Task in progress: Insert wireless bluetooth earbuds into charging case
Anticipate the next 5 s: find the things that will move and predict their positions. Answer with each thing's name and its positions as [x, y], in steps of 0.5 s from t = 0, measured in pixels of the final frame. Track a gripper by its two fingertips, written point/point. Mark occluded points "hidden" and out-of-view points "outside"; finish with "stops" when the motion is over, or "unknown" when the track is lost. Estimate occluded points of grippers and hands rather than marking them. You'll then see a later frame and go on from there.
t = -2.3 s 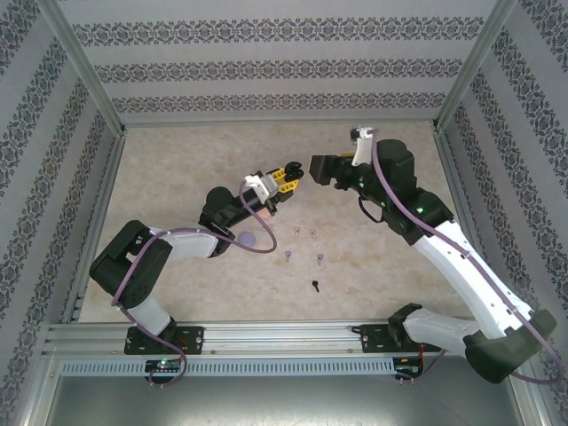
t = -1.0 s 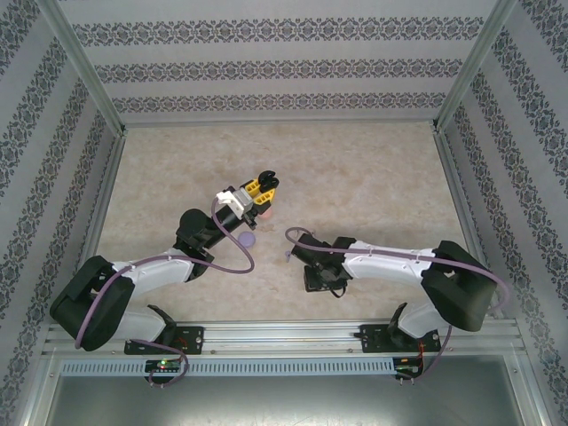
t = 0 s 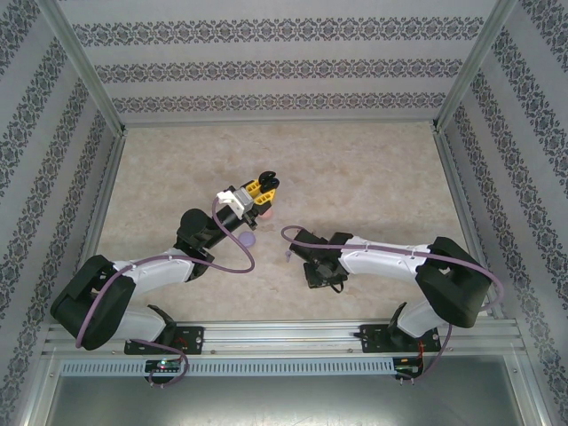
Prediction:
black charging case: [268, 181] [270, 181] [271, 182] [272, 183] [272, 183] [272, 183] [274, 179] [282, 172] [296, 168] stops
robot's left gripper: [270, 183]/[274, 188] [271, 184]/[275, 189] [272, 185]/[276, 190] [272, 185]/[276, 190] [273, 185]/[277, 190] [273, 185]/[277, 190] [275, 181]/[280, 186] [284, 172]/[287, 178] [297, 169]/[300, 175] stops
robot's right gripper: [314, 280]/[325, 277] [314, 279]/[323, 277] [314, 279]/[322, 277] [316, 280]/[325, 278] [318, 281]/[327, 279] [320, 282]/[324, 280] [324, 256]/[327, 256] [328, 168]/[332, 168] [308, 151]/[312, 150] [300, 157]/[304, 156] [299, 162]/[302, 162]

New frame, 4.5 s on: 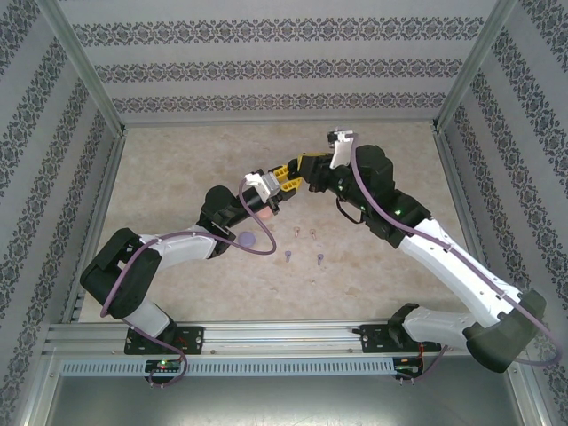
black charging case: [296, 168] [296, 168] [296, 167] [295, 167] hidden [301, 173] [308, 178] [319, 182] [328, 188] [326, 205] [326, 207]
robot's left gripper: [298, 170]/[301, 176] [298, 170]/[301, 176] [297, 170]/[301, 175] [297, 169]/[300, 175] [300, 171]/[303, 176] [301, 173]/[304, 179] [305, 183]/[307, 189] [311, 183]/[314, 188] [332, 189]/[336, 189] [328, 206]/[333, 205] [313, 199]/[329, 197]
robot's right gripper: [301, 156]/[304, 155] [299, 162]/[302, 162] [298, 163]/[301, 162] [295, 166]/[299, 165] [291, 161]/[310, 159] [315, 142]/[327, 143] [299, 163]/[300, 163] [339, 178]/[347, 180] [353, 200]/[374, 212] [356, 199]/[384, 215] [356, 197]/[385, 213]

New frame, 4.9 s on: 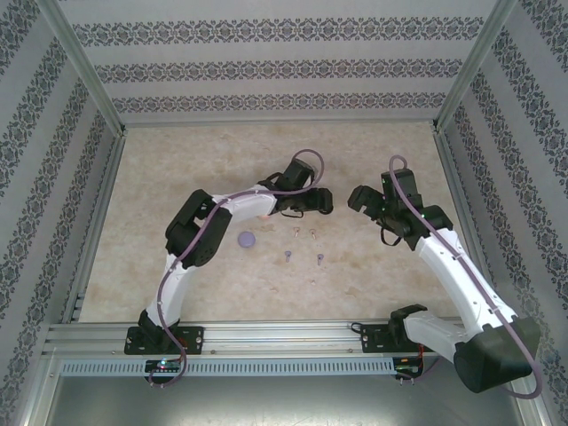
purple charging case: [247, 239] [247, 239] [247, 239] [247, 239] [246, 238] [245, 238] [248, 238] hidden [286, 173] stops
robot's left gripper: [316, 202]/[331, 200] [265, 167]/[289, 164] [184, 176]/[211, 163] [161, 187]/[183, 165] [163, 188]/[185, 167] [165, 188]/[188, 168] [177, 187]/[199, 169] [215, 191]/[229, 182] [268, 181]/[276, 181] [280, 180]/[285, 181] [282, 177]/[286, 178]
robot's right gripper: [357, 197]/[386, 213] [312, 212]/[340, 219] [249, 228]/[277, 227] [235, 233]/[260, 232] [236, 237]/[256, 236] [238, 237]/[253, 236] [245, 232]/[260, 231] [279, 175]/[292, 182] [284, 164]/[293, 175] [282, 165]/[290, 177] [281, 166]/[288, 177]

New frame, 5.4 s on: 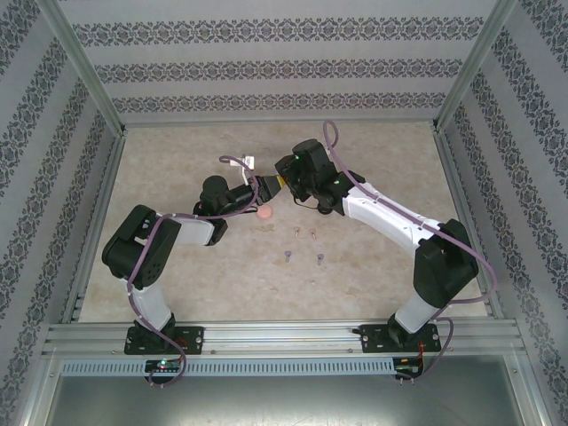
purple charging case: [284, 176] [283, 176] [285, 176] [287, 178] [288, 178] [288, 178] [288, 178] [288, 178] [289, 178] [293, 174] [299, 167]
robot's left gripper: [284, 176]/[286, 176] [285, 176]/[286, 176] [286, 177]/[287, 178] [289, 175]/[290, 176] [288, 180]/[289, 181] [288, 178]/[289, 179] [288, 180]/[289, 181] [290, 180]/[290, 181] [290, 180]/[291, 181] [291, 178]/[292, 180] [283, 163]/[293, 171]
robot's right gripper: [280, 166]/[287, 178] [279, 164]/[289, 180] [314, 151]/[329, 171] [301, 183]/[321, 184] [294, 180]/[311, 180] [307, 185]/[322, 188] [299, 179]/[307, 180] [297, 179]/[304, 180] [294, 179]/[299, 180] [296, 178]/[296, 178] [308, 179]/[308, 179]

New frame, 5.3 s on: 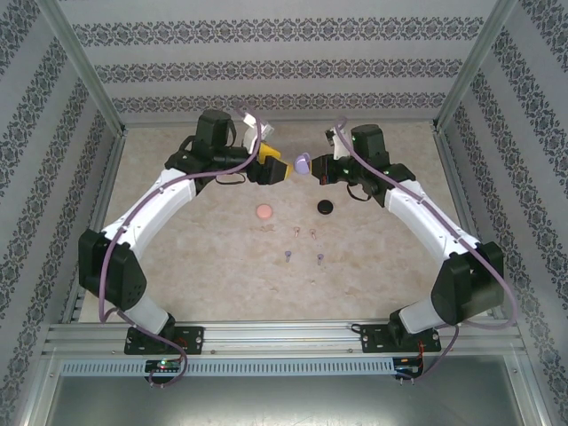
purple charging case: [303, 163] [297, 183] [294, 189] [292, 190] [291, 191] [290, 191] [289, 192] [289, 192] [280, 188] [267, 179] [254, 171]
robot's left gripper: [281, 155]/[293, 168] [277, 175]/[287, 186] [282, 189]/[287, 196] [287, 189]/[290, 194] [288, 191]/[290, 194] [289, 192]/[290, 195] [290, 194]/[291, 196] [290, 195]/[291, 196] [283, 195]/[284, 196] [266, 174]/[268, 176] [256, 173]/[260, 177]
robot's right gripper: [310, 164]/[311, 164] [304, 181]/[304, 181] [303, 185]/[304, 185] [299, 187]/[300, 186] [299, 187]/[299, 187] [298, 187]/[299, 187] [298, 187]/[298, 187] [297, 187]/[297, 187] [305, 184]/[323, 175] [311, 216]/[333, 216] [293, 238]/[314, 241]

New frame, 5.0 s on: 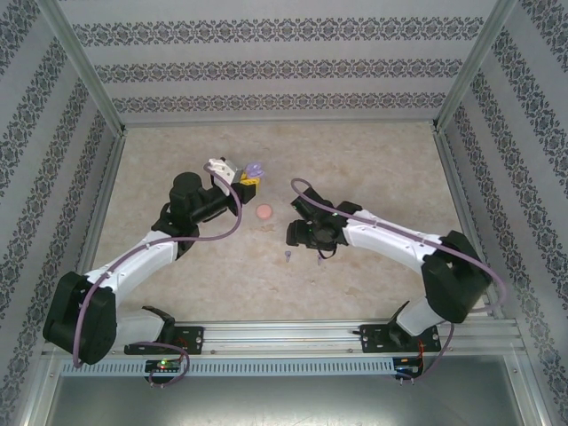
purple charging case: [254, 171] [248, 165] [243, 161] [242, 162] [242, 162] [243, 162] [250, 164] [257, 167] [267, 172] [279, 179] [288, 184]
robot's left gripper: [256, 174]/[259, 177] [250, 167]/[254, 170] [247, 163]/[251, 166] [246, 164]/[250, 167] [246, 164]/[250, 167] [247, 165]/[251, 168] [247, 165]/[251, 168] [255, 169]/[258, 173] [278, 177]/[281, 182] [291, 185]/[293, 190] [294, 187]/[296, 193]
robot's right gripper: [293, 238]/[314, 241] [281, 245]/[298, 247] [281, 248]/[294, 249] [284, 250]/[294, 251] [283, 251]/[292, 251] [285, 251]/[290, 251] [289, 245]/[293, 245] [313, 203]/[317, 204] [305, 159]/[309, 158] [293, 175]/[297, 172] [288, 174]/[293, 171]

